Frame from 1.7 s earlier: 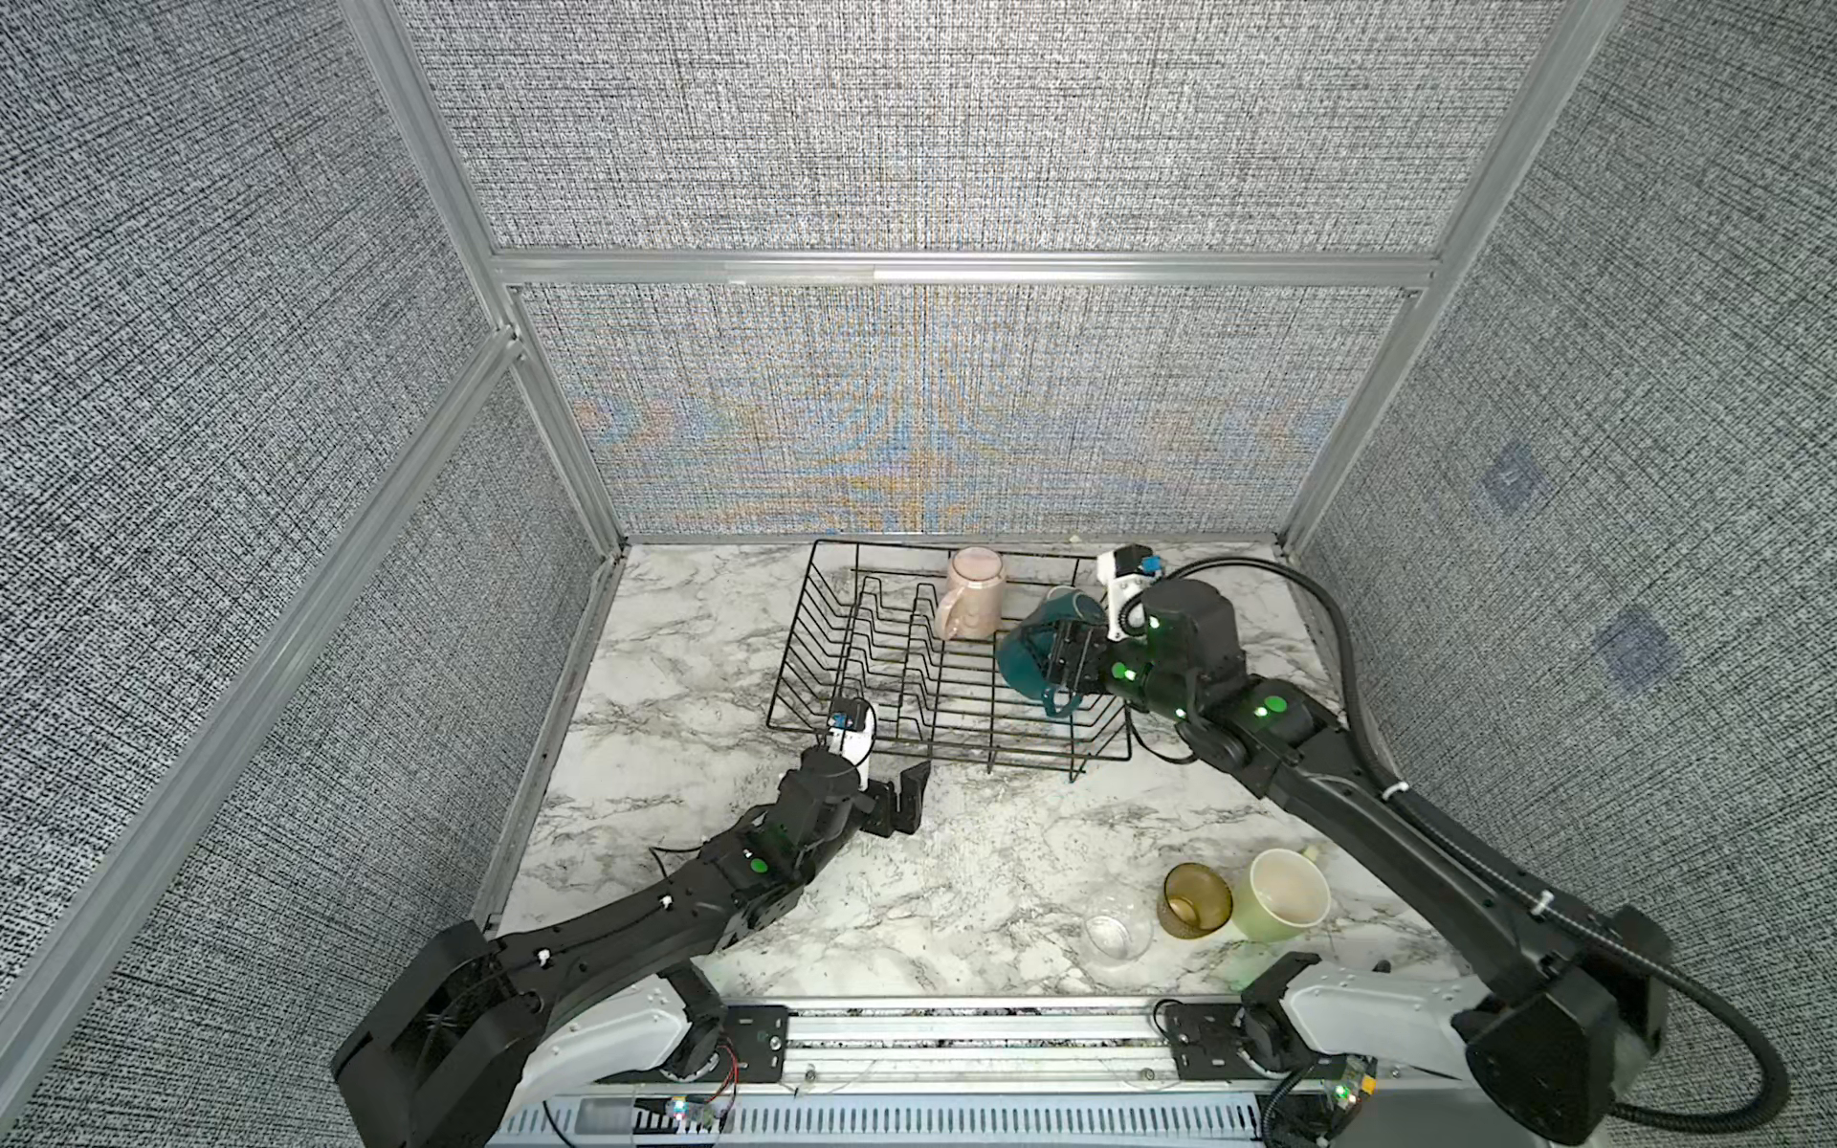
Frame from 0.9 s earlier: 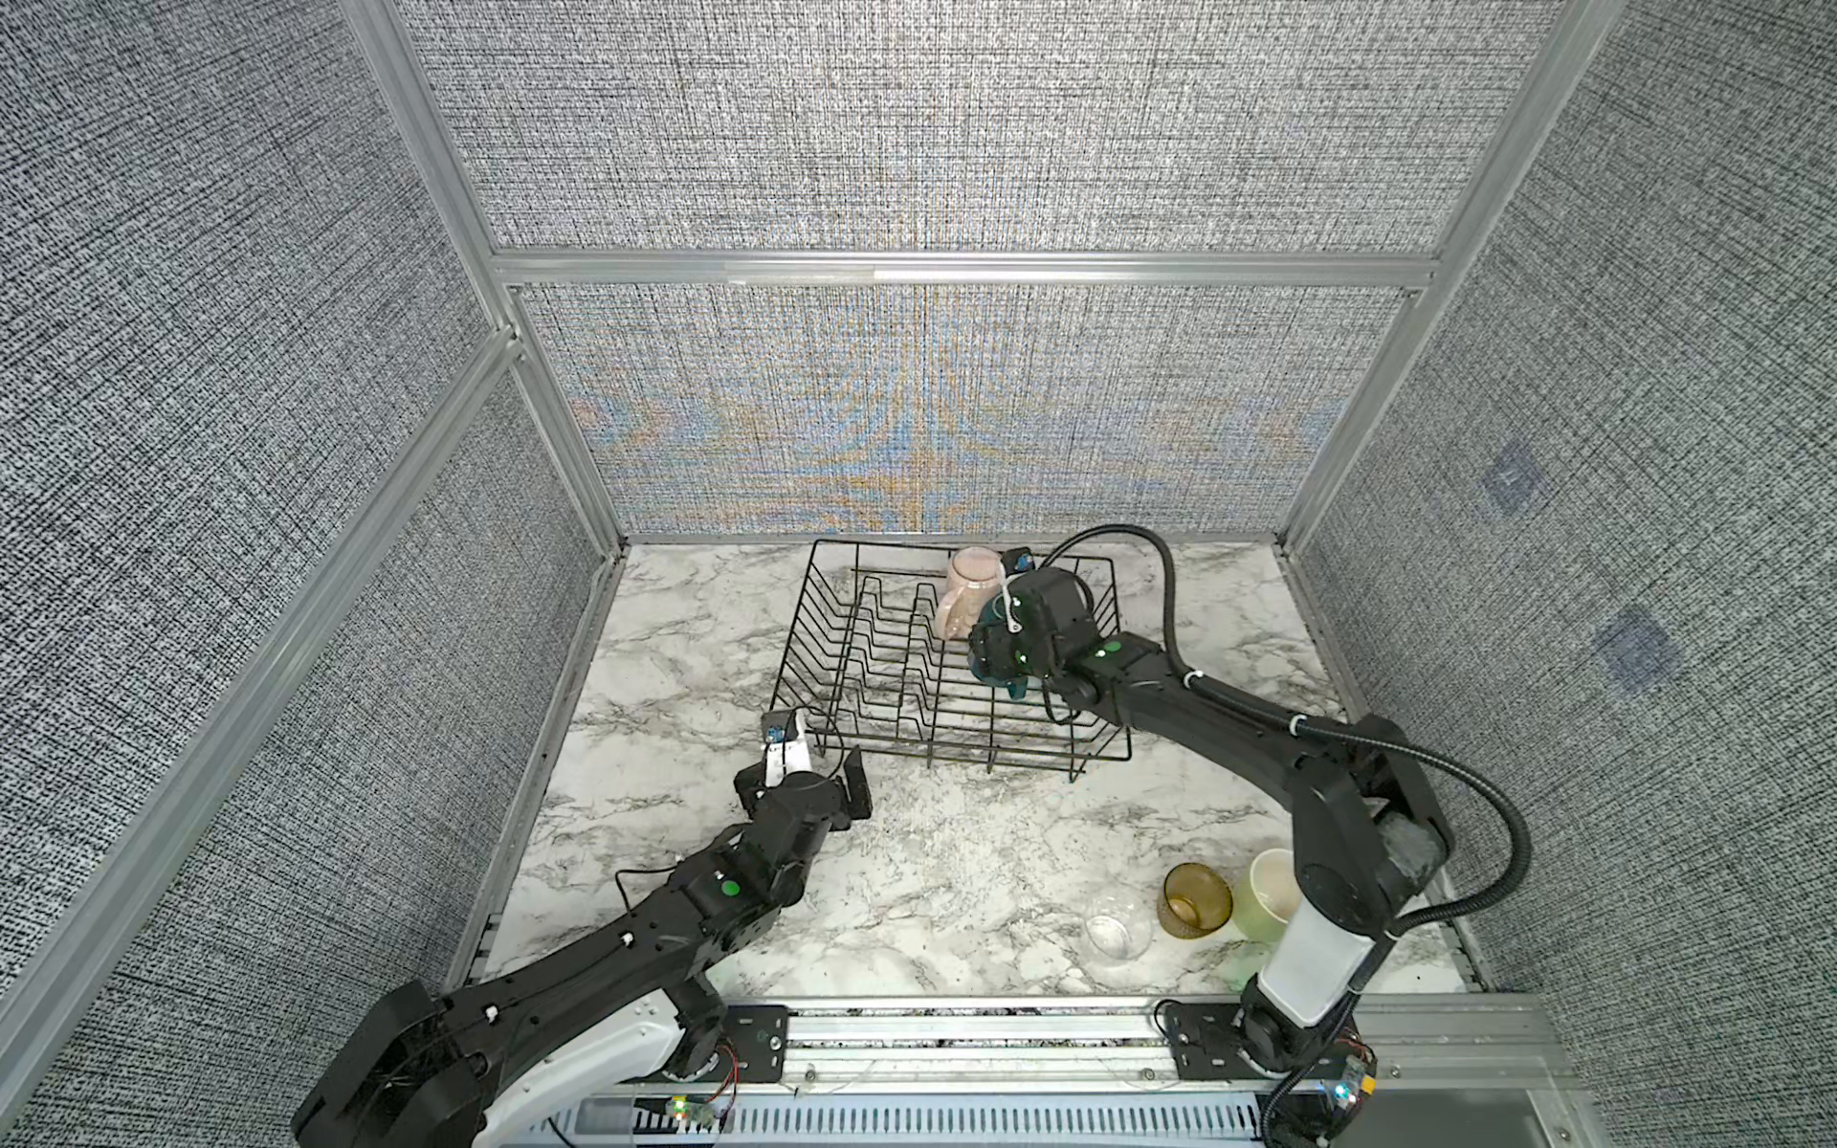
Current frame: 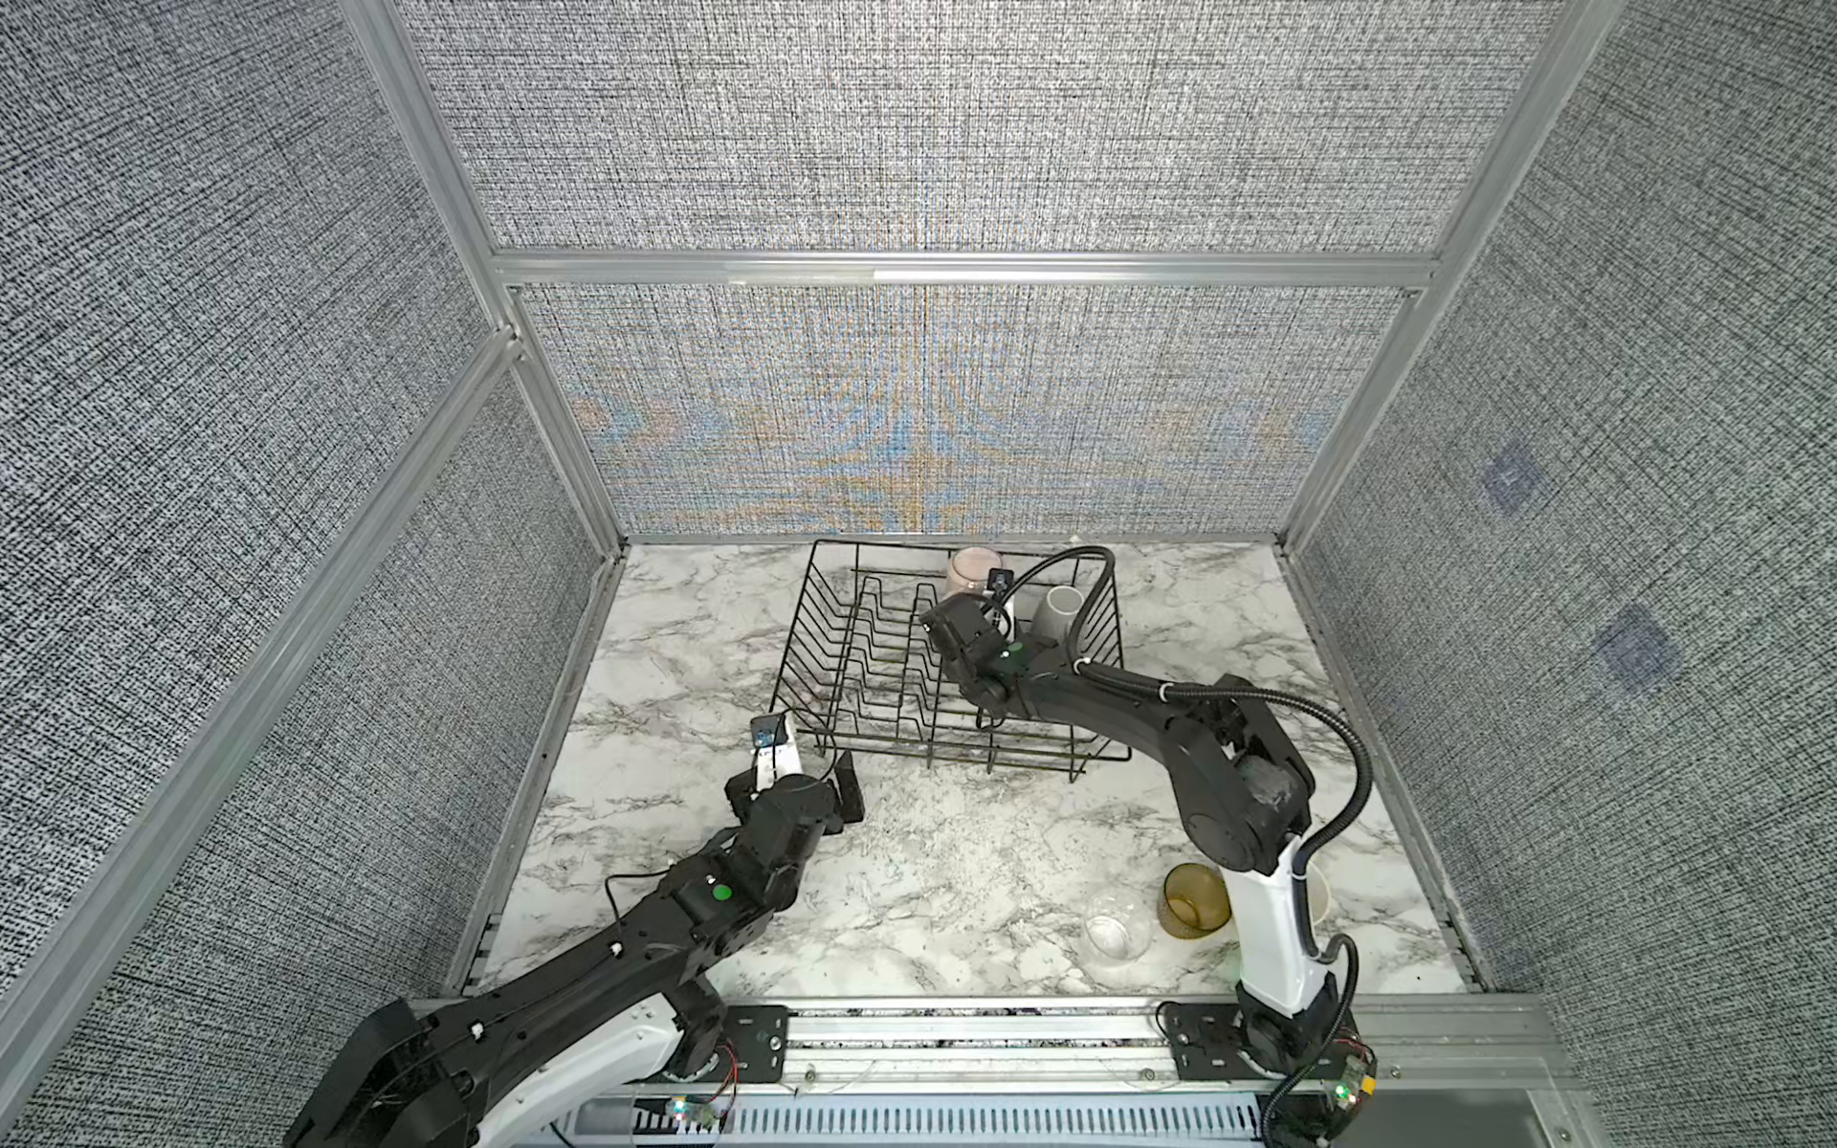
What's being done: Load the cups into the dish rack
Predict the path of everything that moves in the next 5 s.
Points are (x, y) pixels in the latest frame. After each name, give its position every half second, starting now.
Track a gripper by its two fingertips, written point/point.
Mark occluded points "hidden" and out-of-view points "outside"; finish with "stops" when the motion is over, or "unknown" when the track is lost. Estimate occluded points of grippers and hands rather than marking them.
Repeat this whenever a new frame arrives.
amber tumbler: (1194, 901) (1194, 901) (1194, 901) (1194, 901) (1194, 901) (1194, 901) (1194, 901) (1194, 901) (1199, 862) (1150, 815) (1089, 767)
robot's left gripper: (771, 764)/(847, 755) (774, 763)/(850, 755) (772, 765)/(847, 757) (771, 769)/(846, 761) (777, 764)/(852, 757) (787, 758)/(862, 752) (776, 764)/(851, 755) (774, 765)/(849, 756) (772, 765)/(847, 755) (820, 766)/(885, 751) (958, 770)/(998, 753)
robot's right gripper: (967, 638)/(1018, 646) (953, 641)/(1008, 651) (946, 630)/(1010, 643) (973, 646)/(1045, 644) (1091, 735)/(1172, 730) (1169, 847)/(1225, 858) (1151, 880)/(1191, 893) (1154, 898)/(1168, 903) (1165, 858)/(1169, 860) (1142, 787)/(1145, 788) (1071, 760)/(1073, 761)

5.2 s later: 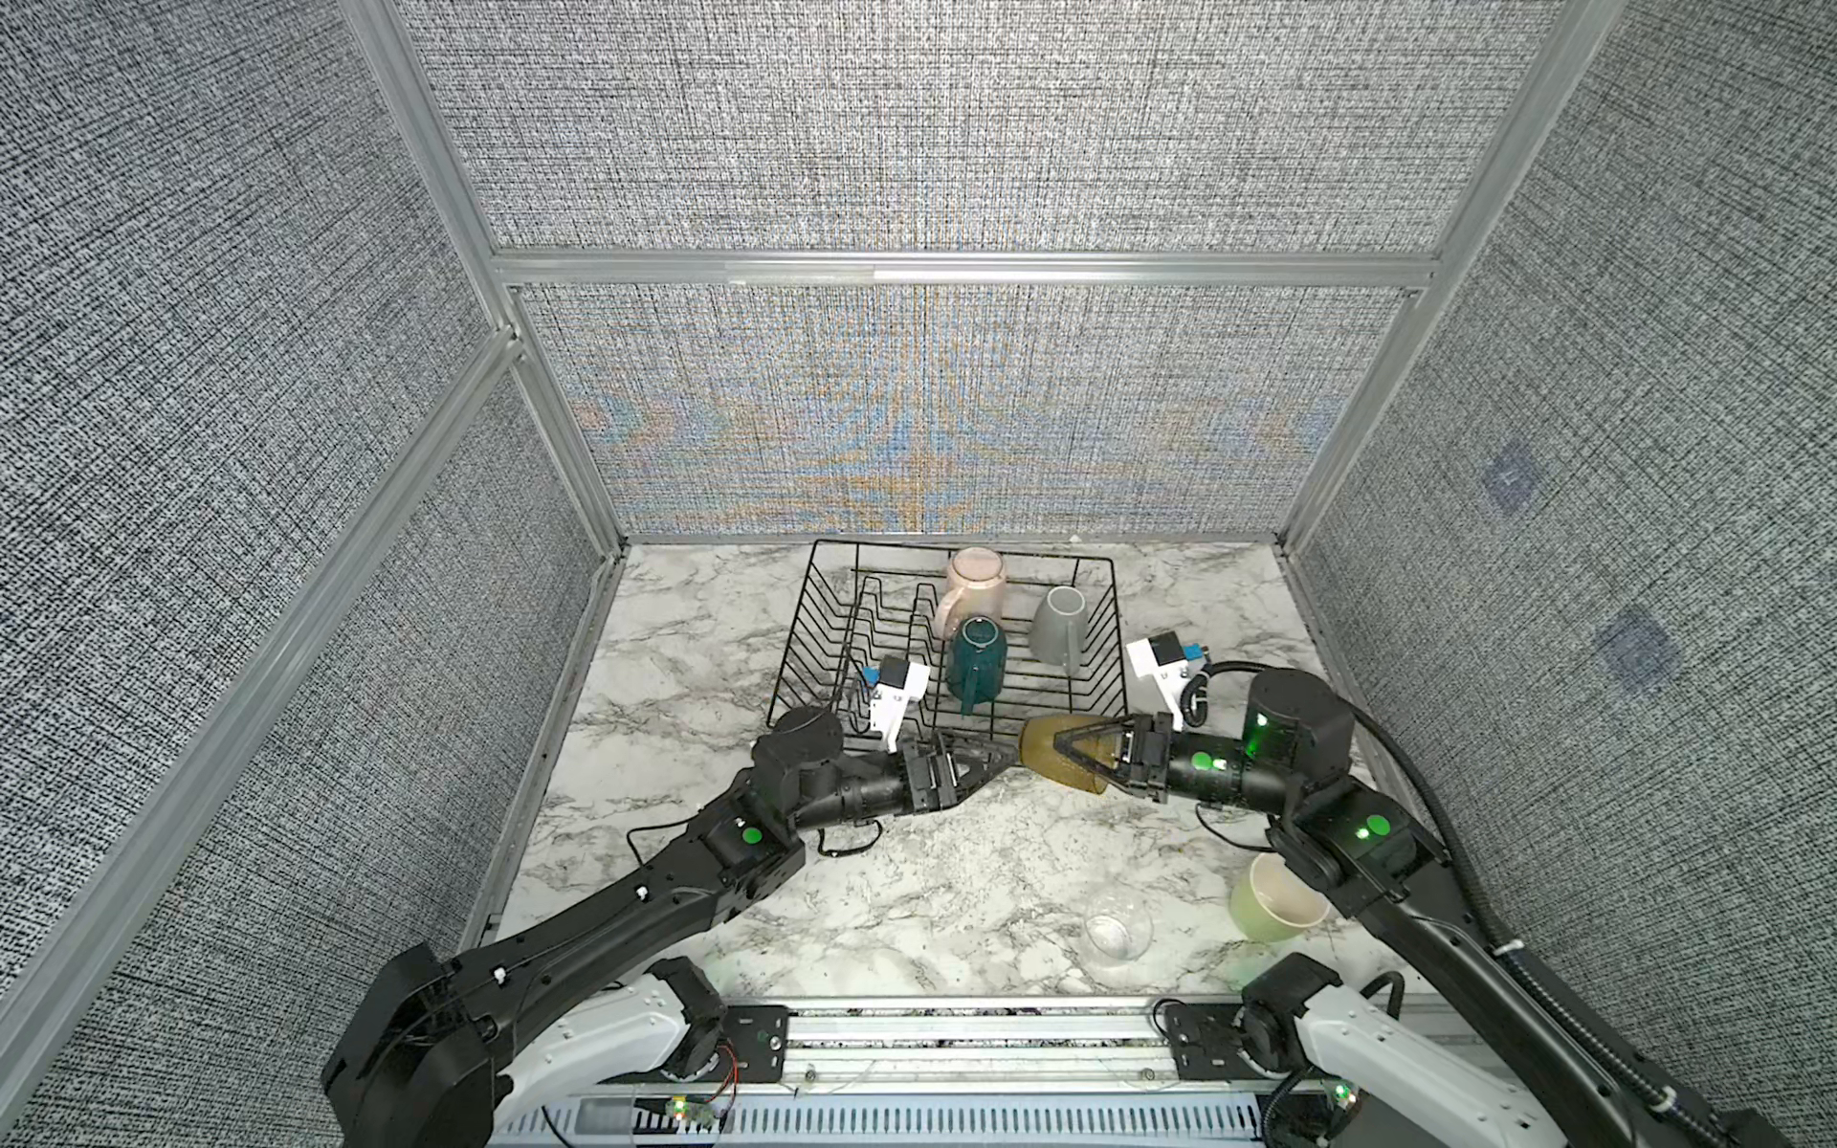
amber tumbler: (1068, 752) (1031, 735) (1022, 753) (1022, 769) (1021, 768) (1012, 762) (997, 757) (990, 755) (967, 715) (973, 695) (961, 715)
robot's left gripper: (984, 765)/(1014, 756) (1017, 770)/(1039, 769) (1020, 766)/(1036, 770) (1026, 761)/(1034, 768) (1016, 752)/(1023, 743) (1022, 748)/(1028, 733) (1017, 750)/(1029, 734) (995, 745)/(1012, 728) (942, 698)/(989, 686) (943, 676)/(997, 677) (935, 697)/(986, 703)
robot's right gripper: (1055, 741)/(1056, 743) (1037, 717)/(1036, 719) (1018, 740)/(1017, 742) (1017, 758)/(1017, 759) (1020, 766)/(1020, 766) (1015, 788)/(1014, 785) (991, 785)/(991, 782) (995, 798)/(1002, 767) (1052, 790)/(1082, 761) (1075, 799)/(1121, 770) (1069, 801)/(1115, 773)

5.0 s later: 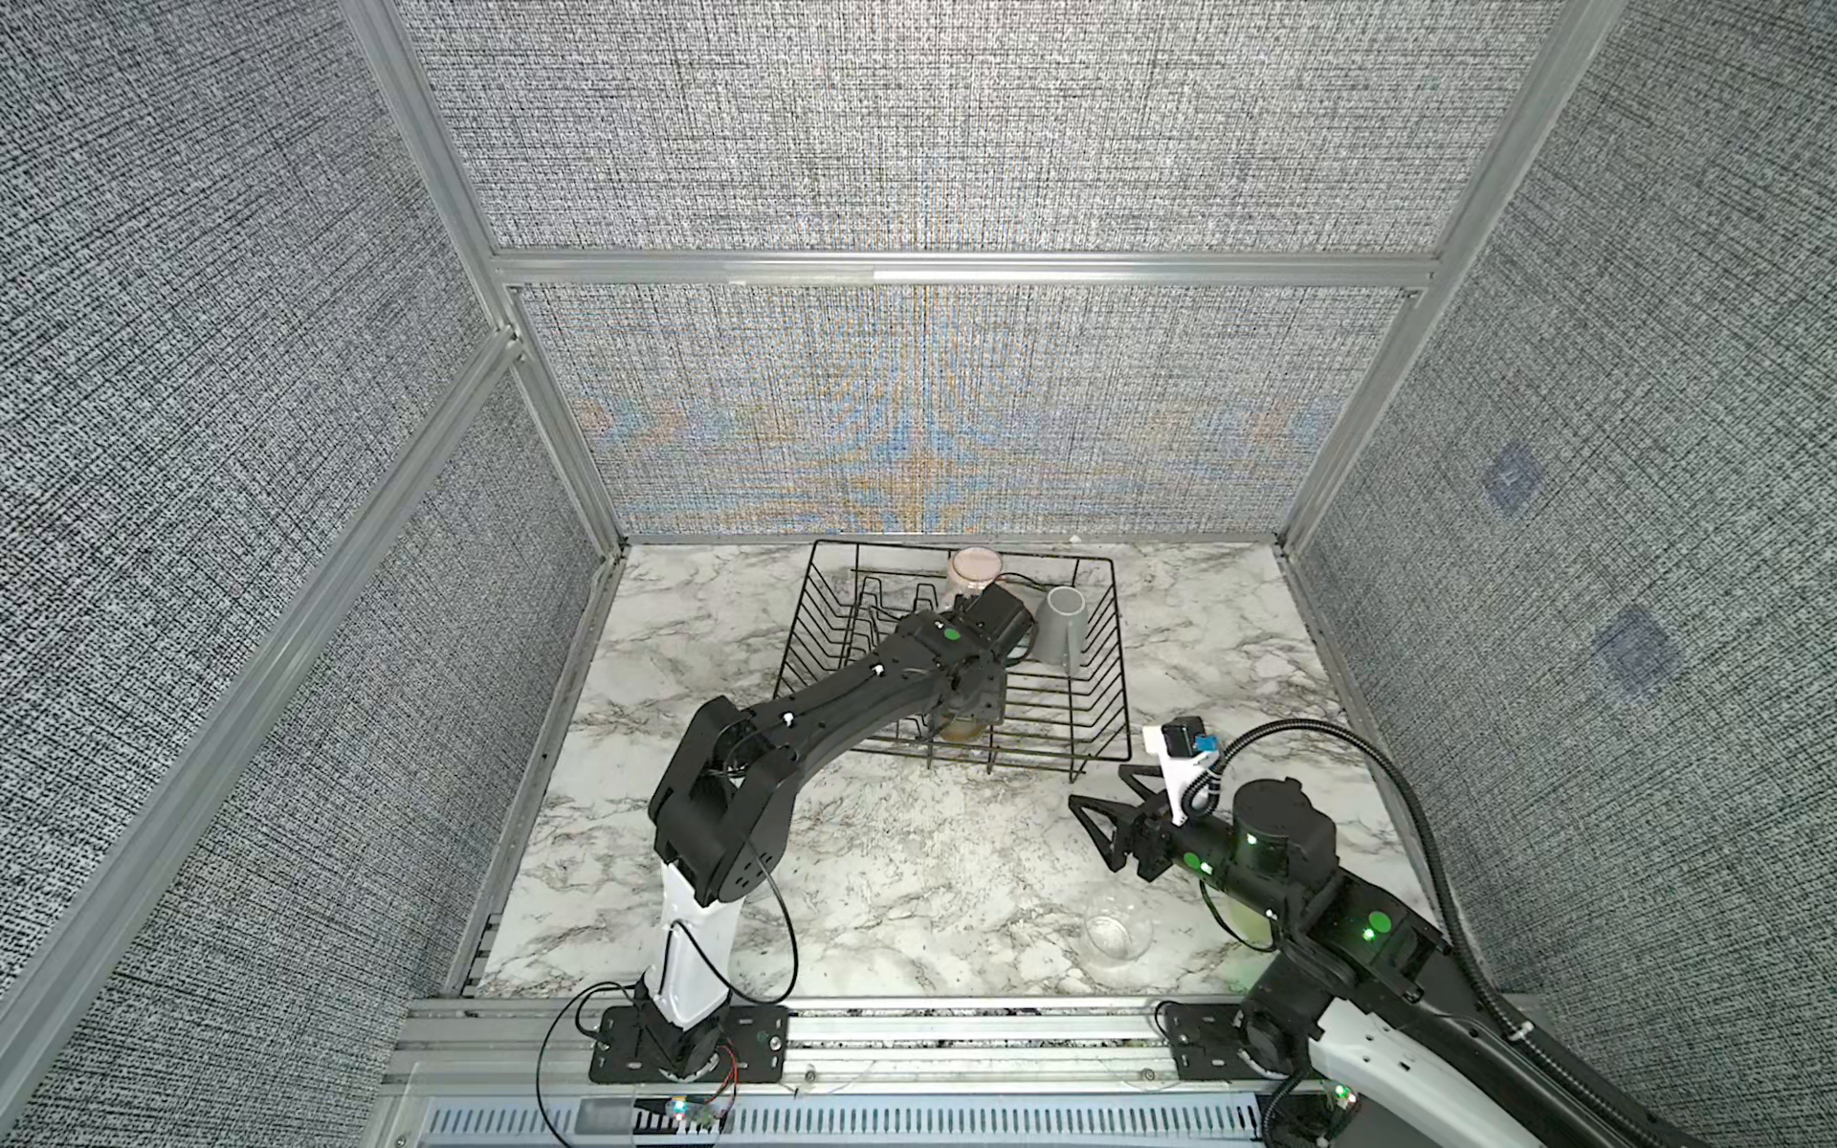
robot's left gripper: (935, 697)/(986, 703) (936, 710)/(985, 718) (931, 715)/(987, 724) (940, 703)/(985, 709) (931, 696)/(985, 701) (942, 710)/(985, 713) (939, 697)/(981, 700) (940, 697)/(988, 700) (922, 697)/(977, 698) (858, 729)/(917, 724) (854, 743)/(914, 736)
robot's right gripper: (1069, 801)/(1115, 773) (1067, 801)/(1113, 773) (1062, 802)/(1107, 777) (1065, 796)/(1113, 778) (1063, 797)/(1112, 780) (1060, 799)/(1110, 784) (1061, 800)/(1110, 785) (1062, 801)/(1112, 786) (1074, 815)/(1130, 808) (1119, 909)/(1176, 914) (1115, 951)/(1148, 957)

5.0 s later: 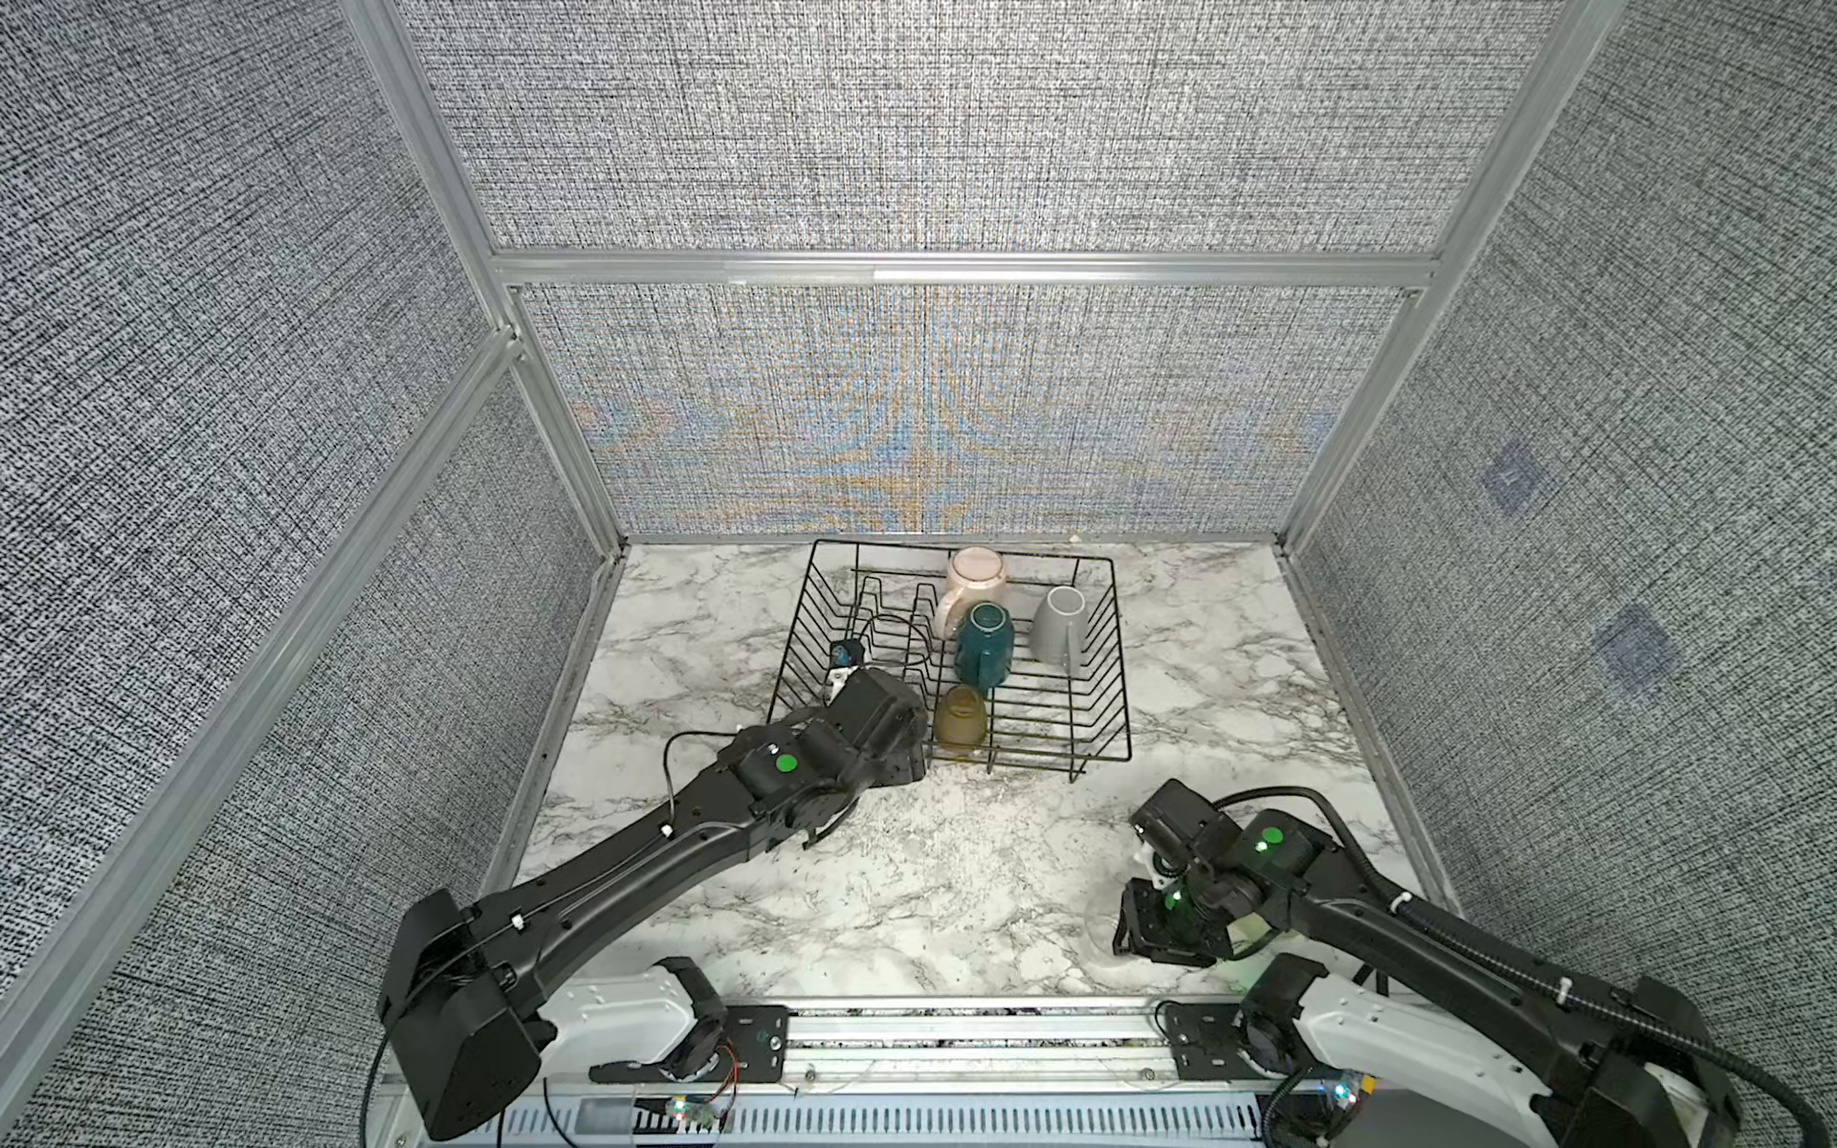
clear tumbler: (1114, 930) (1080, 923) (1041, 866) (1031, 790) (1033, 769) (1032, 768) (1030, 766) (1030, 762) (1033, 754) (1040, 713) (1048, 669)
robot's left gripper: (854, 743)/(914, 736) (867, 764)/(925, 759) (925, 764)/(981, 765) (984, 747)/(1018, 761) (1021, 759)/(1045, 774) (1034, 751)/(1058, 763) (1036, 749)/(1058, 758) (1041, 743)/(1066, 753) (1040, 739)/(1063, 745) (1025, 691)/(1064, 697) (1033, 653)/(1082, 666)
robot's right gripper: (1115, 951)/(1148, 957) (1097, 937)/(1099, 938) (1055, 865)/(1056, 866) (1028, 803)/(1028, 804) (1028, 776)/(1028, 777) (1026, 781)/(1026, 782) (1020, 775)/(1020, 777) (1015, 761)/(1015, 763) (1018, 759)/(1017, 761) (1048, 738)/(1042, 769) (1114, 745)/(1135, 775)

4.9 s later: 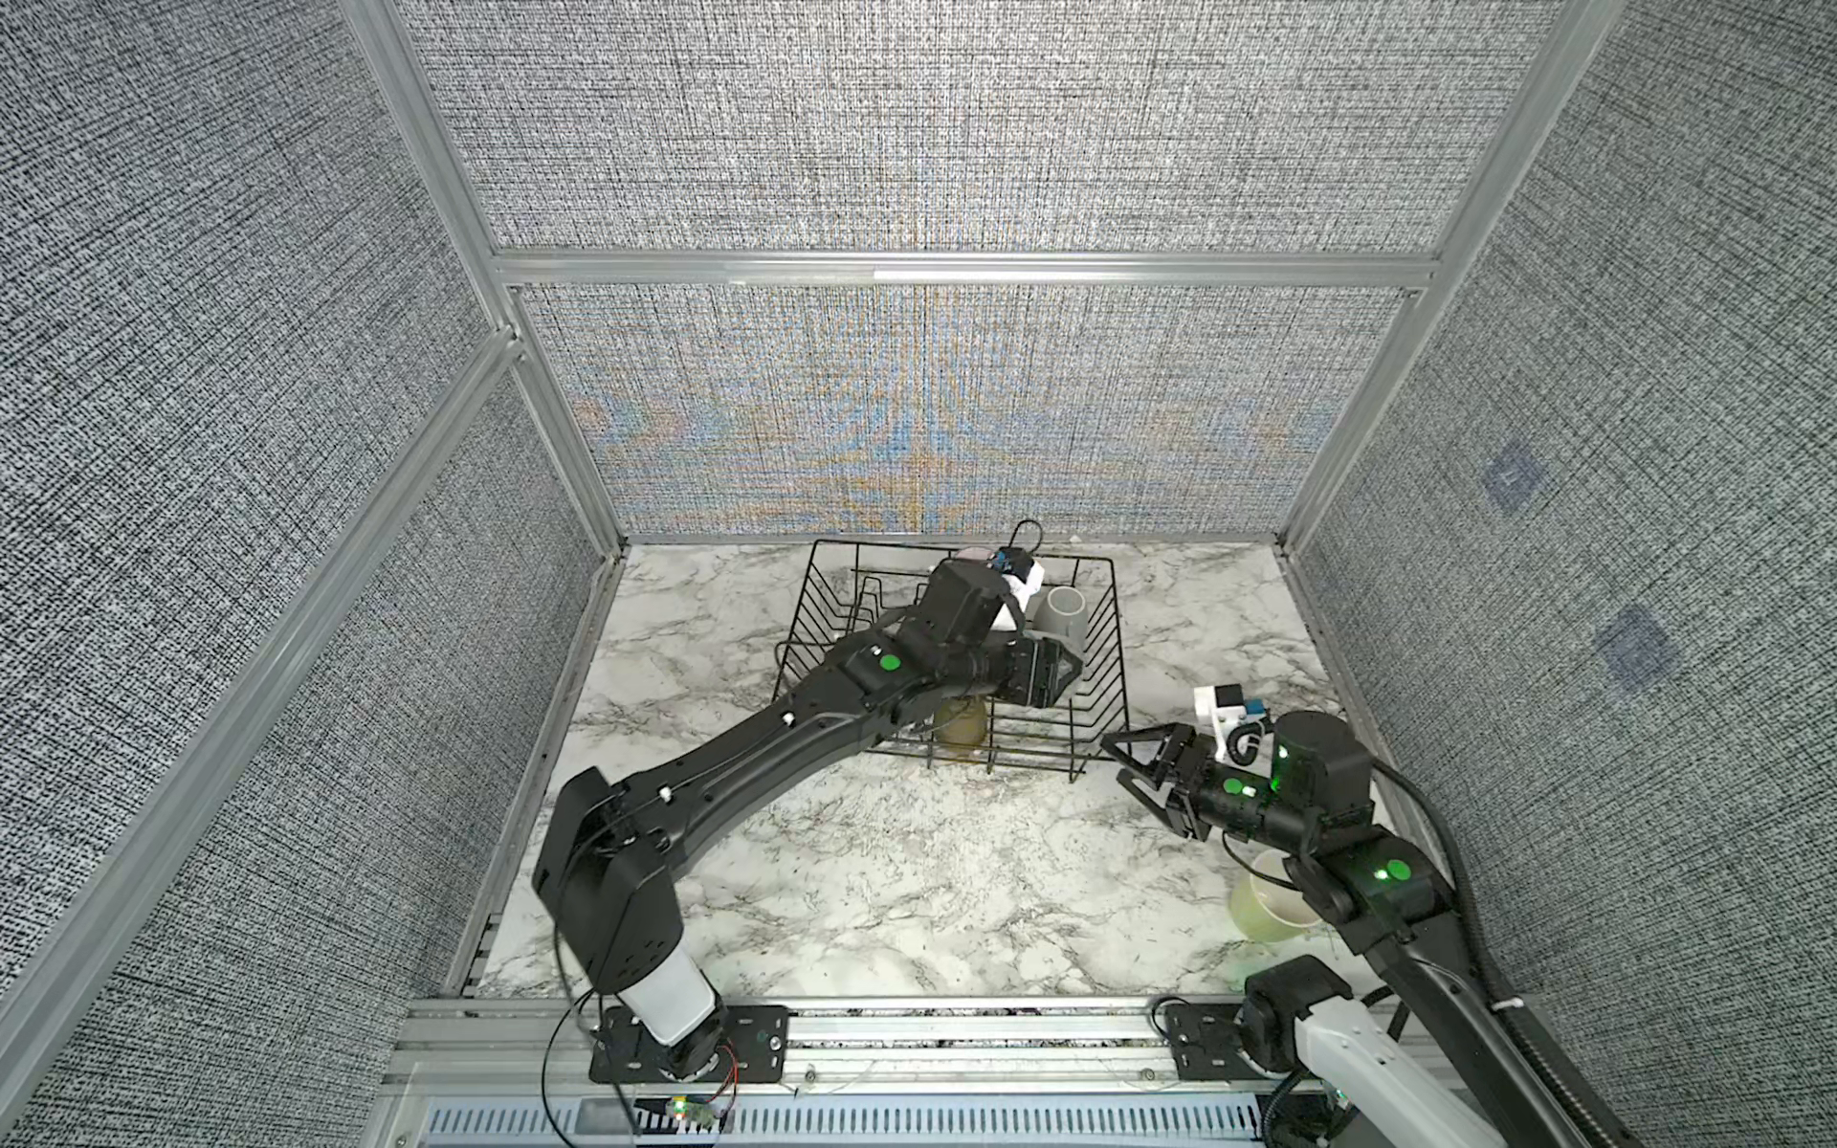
light green mug: (1280, 895) (1280, 895) (1280, 895) (1280, 895) (1280, 895) (1280, 895) (1280, 895) (1280, 895) (1280, 895) (1272, 894) (1229, 872)
robot's left gripper: (1028, 655)/(1078, 667) (1038, 644)/(1087, 658) (1021, 662)/(1067, 679) (1024, 669)/(1074, 686) (1024, 669)/(1069, 682) (1033, 656)/(1079, 667) (1031, 655)/(1084, 668) (1042, 633)/(1101, 648) (987, 627)/(1053, 640) (954, 635)/(1022, 645) (939, 641)/(1009, 649)
robot's right gripper: (1103, 741)/(1117, 773) (1147, 763)/(1182, 788) (1149, 763)/(1187, 786) (1145, 769)/(1184, 793) (1138, 776)/(1176, 799) (1131, 774)/(1167, 798) (1138, 772)/(1176, 796) (1165, 784)/(1214, 810) (1226, 834)/(1280, 871) (1230, 870)/(1251, 884) (1198, 856)/(1202, 858)

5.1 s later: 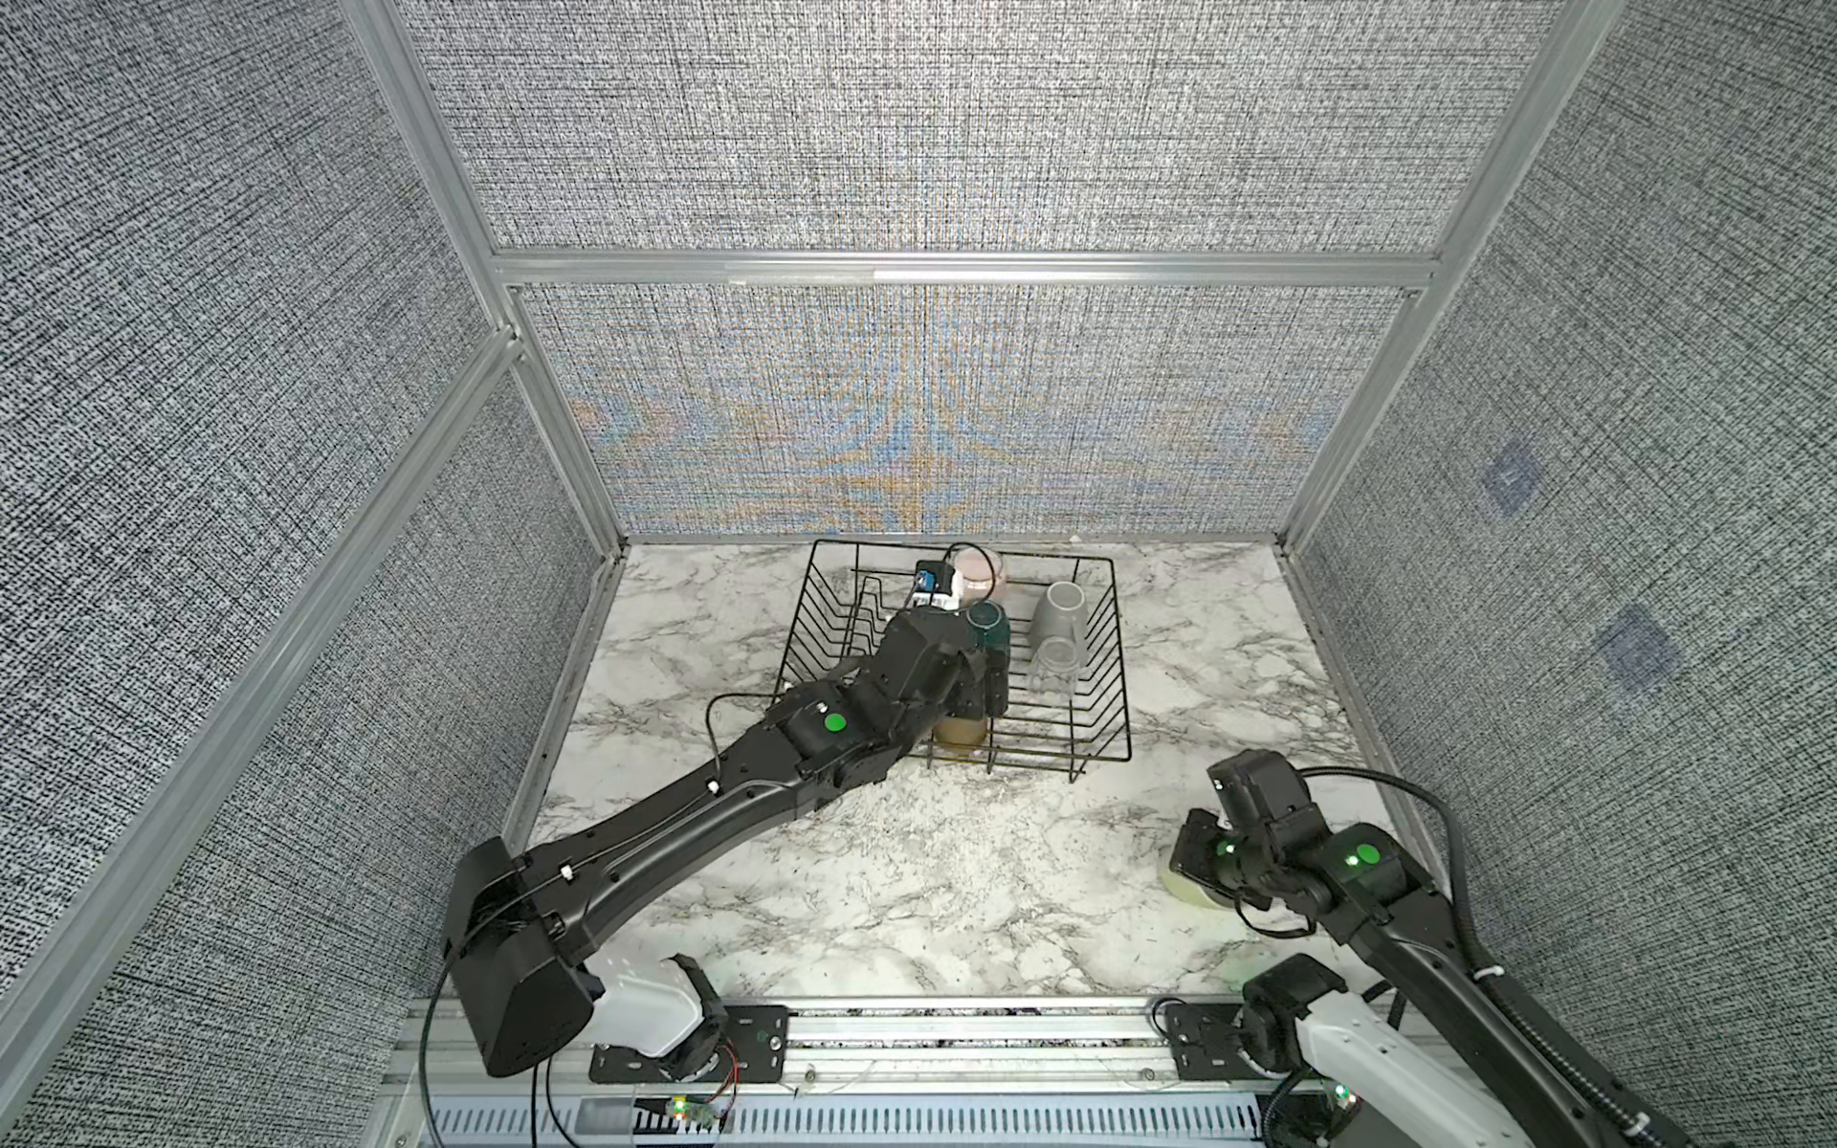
light green mug: (1211, 864) (1105, 835) (1022, 893) hidden hidden (1005, 913) (1005, 913) (1010, 915) (1019, 913) (1021, 893) (1029, 835)
robot's left gripper: (936, 646)/(1006, 654) (868, 723)/(937, 723) (808, 774)/(876, 764) (782, 792)/(847, 773) (787, 794)/(851, 776) (789, 792)/(852, 772) (776, 798)/(838, 775) (772, 801)/(834, 778) (769, 803)/(831, 779) (797, 799)/(857, 778) (862, 793)/(909, 778)
robot's right gripper: (1179, 851)/(1183, 854) (1073, 849)/(1077, 848) (996, 921)/(999, 917) (992, 944)/(995, 939) (975, 931)/(988, 913) (965, 888)/(993, 859) (948, 884)/(978, 856) (956, 905)/(978, 884) (973, 893)/(980, 886) (964, 855)/(970, 849) (990, 775)/(997, 772)

